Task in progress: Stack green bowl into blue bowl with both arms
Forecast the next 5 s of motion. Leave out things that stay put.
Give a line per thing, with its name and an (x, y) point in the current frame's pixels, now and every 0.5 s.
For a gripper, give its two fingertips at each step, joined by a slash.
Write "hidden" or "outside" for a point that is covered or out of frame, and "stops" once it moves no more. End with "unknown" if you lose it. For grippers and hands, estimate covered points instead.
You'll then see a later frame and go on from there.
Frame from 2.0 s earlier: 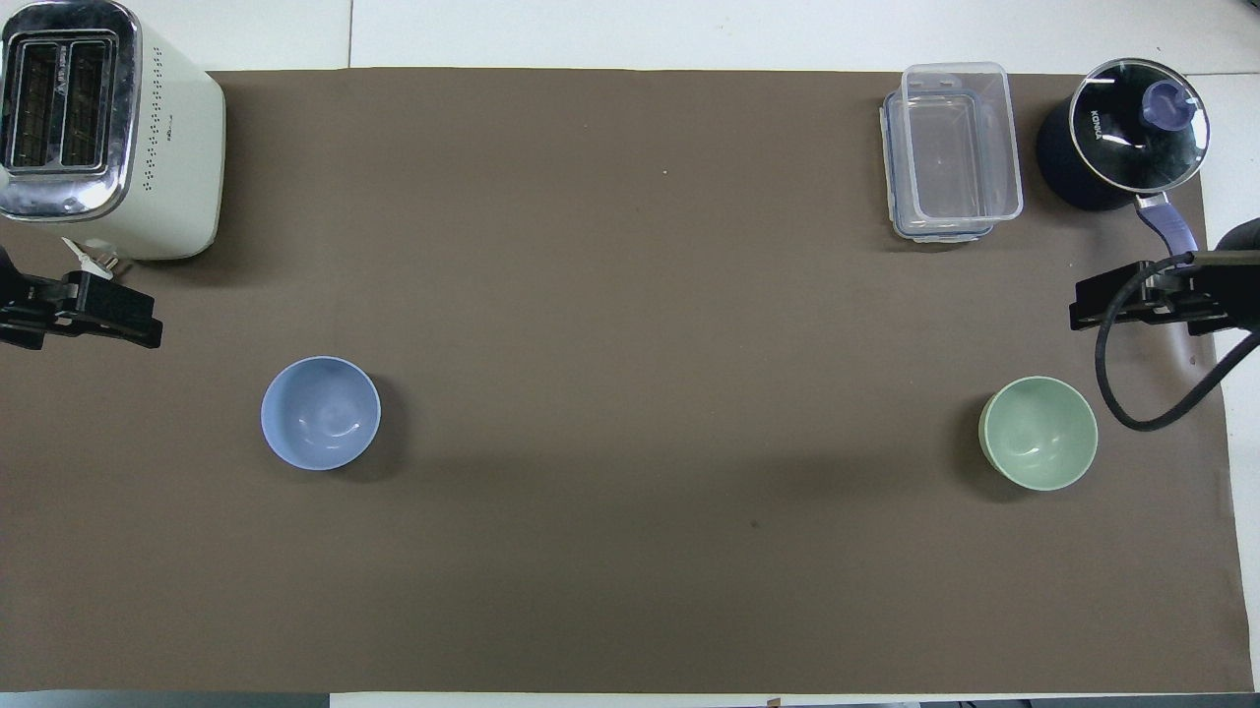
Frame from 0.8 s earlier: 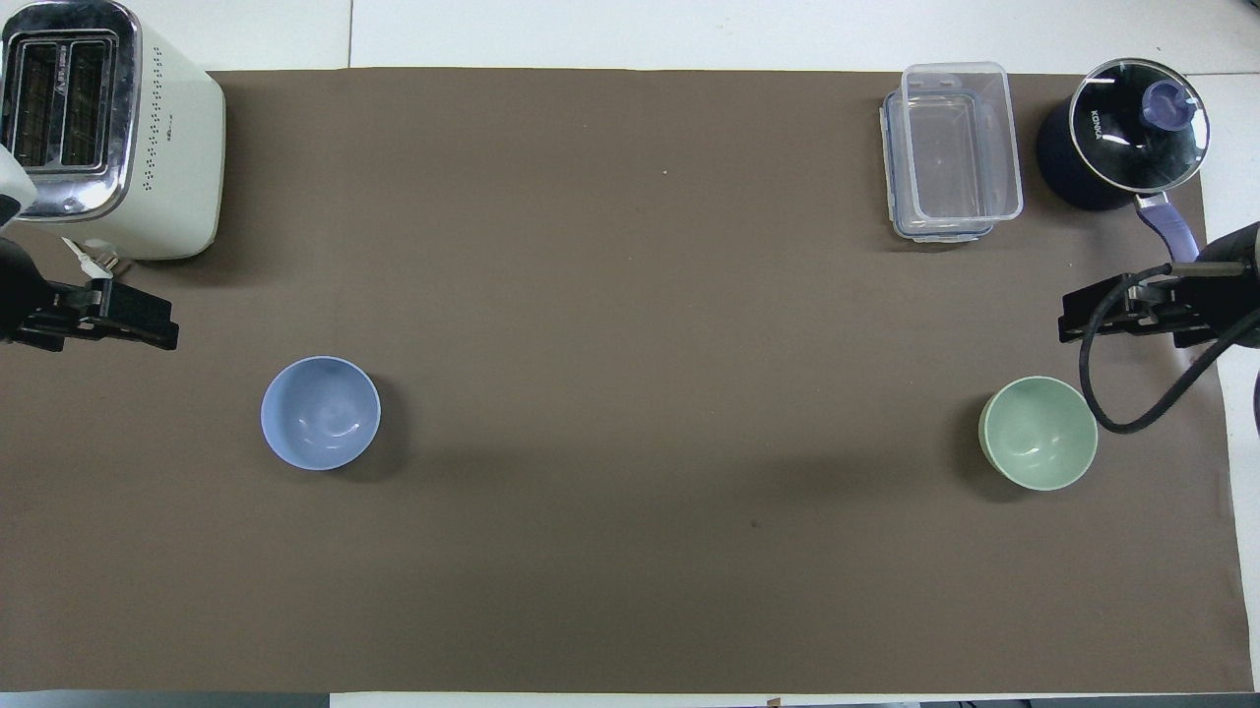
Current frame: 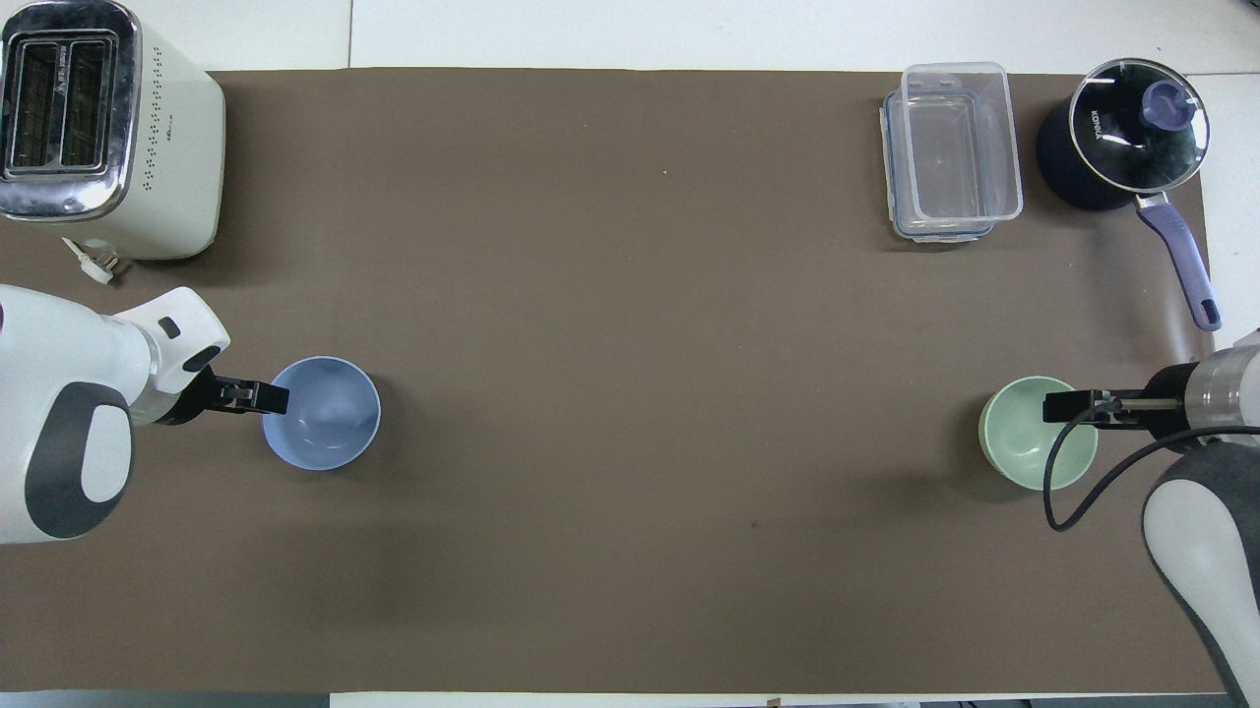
blue bowl: (321, 413) (321, 413) (321, 413) (321, 413) (355, 432) (478, 393) (604, 406) (652, 422) (654, 423) (654, 423) hidden
green bowl: (1039, 433) (1039, 433) (1040, 433) (1042, 440) (1050, 427) (1030, 396) (952, 376) (840, 378) (760, 387) (687, 405) (651, 418)
robot's left gripper: (279, 404)/(206, 399) (286, 411)/(222, 405) (289, 427)/(227, 420) (288, 434)/(246, 429) (275, 434)/(272, 434) (356, 381)/(352, 381) (582, 432)/(579, 432) (605, 433)/(602, 434) (603, 414)/(556, 427) (383, 346)/(305, 368) (278, 317)/(188, 330)
robot's right gripper: (1134, 419)/(1048, 414) (1135, 436)/(1058, 436) (1127, 441)/(1060, 441) (1097, 444)/(1077, 444) (1107, 423)/(1104, 423) (1092, 388)/(1089, 389) (1013, 372)/(1009, 372) (897, 385)/(893, 384) (822, 393)/(818, 393) (741, 408)/(738, 408) (706, 414)/(703, 414)

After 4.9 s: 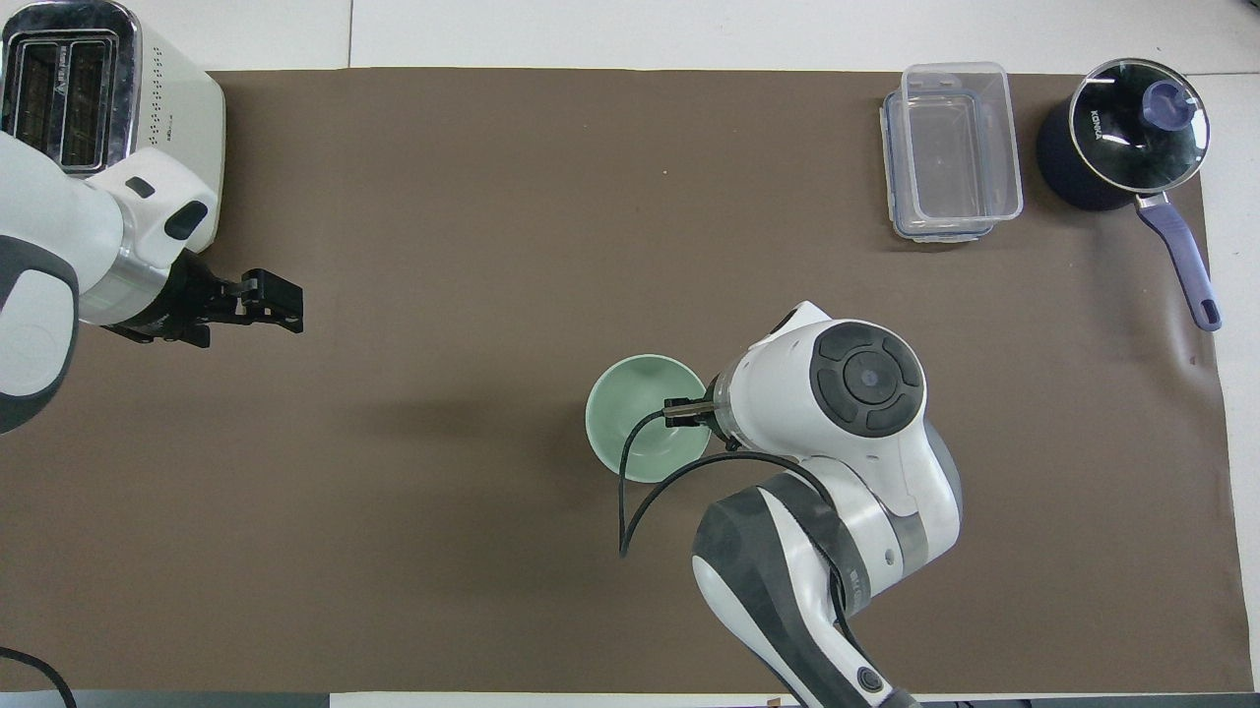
robot's left gripper: (291, 319)/(204, 333) (214, 341)/(110, 351) (181, 378)/(71, 387) (175, 339)/(65, 350) (174, 337)/(64, 348) (178, 338)/(68, 347) (165, 331)/(54, 343) (157, 316)/(44, 328) stops
robot's right gripper: (707, 414)/(703, 414) (711, 420)/(708, 421) (705, 427)/(703, 427) (705, 428)/(702, 428) (707, 425)/(704, 425) (703, 414)/(700, 414) (707, 419)/(702, 419) (766, 388)/(702, 392) (952, 339)/(868, 330) (1079, 315)/(983, 299) (1148, 304)/(1044, 295)

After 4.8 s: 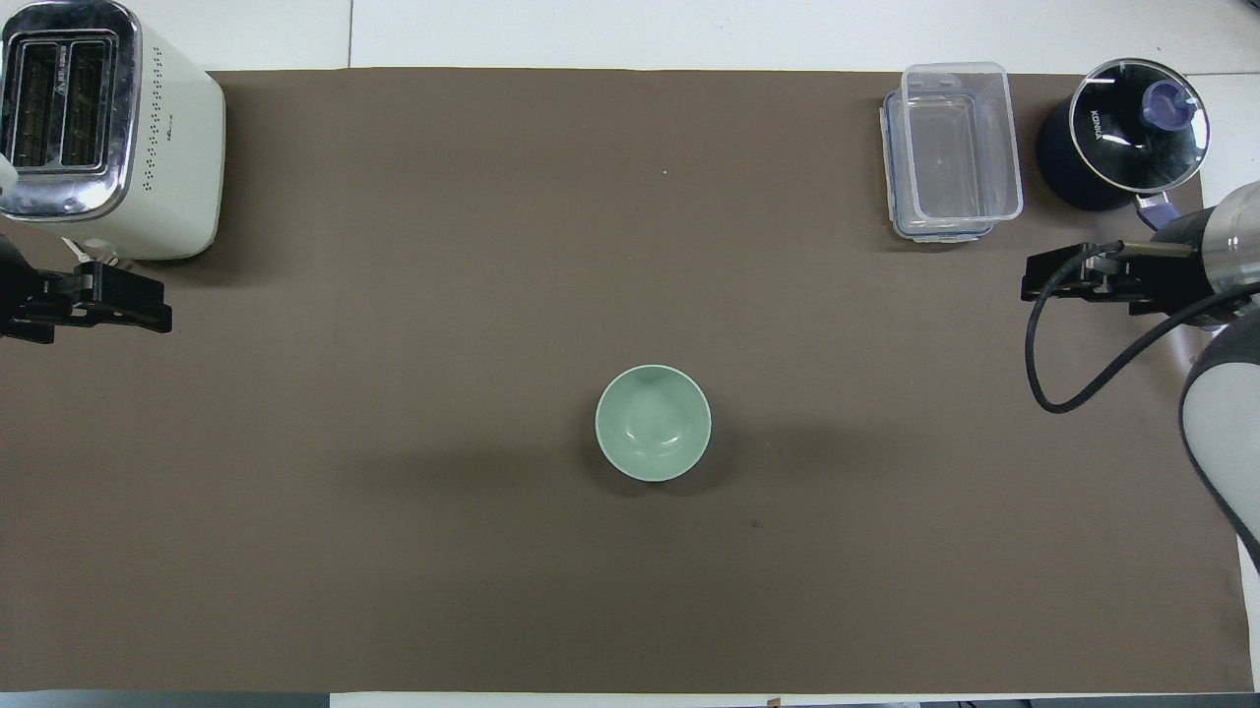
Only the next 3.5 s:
robot's right gripper: (1132, 301)/(1029, 288) (1174, 313)/(1063, 312) (1163, 310)/(1051, 314) (1170, 304)/(1058, 307) (1173, 294)/(1061, 296) (1203, 310)/(1091, 307) (1211, 313)/(1099, 309) (1200, 316)/(1089, 306)

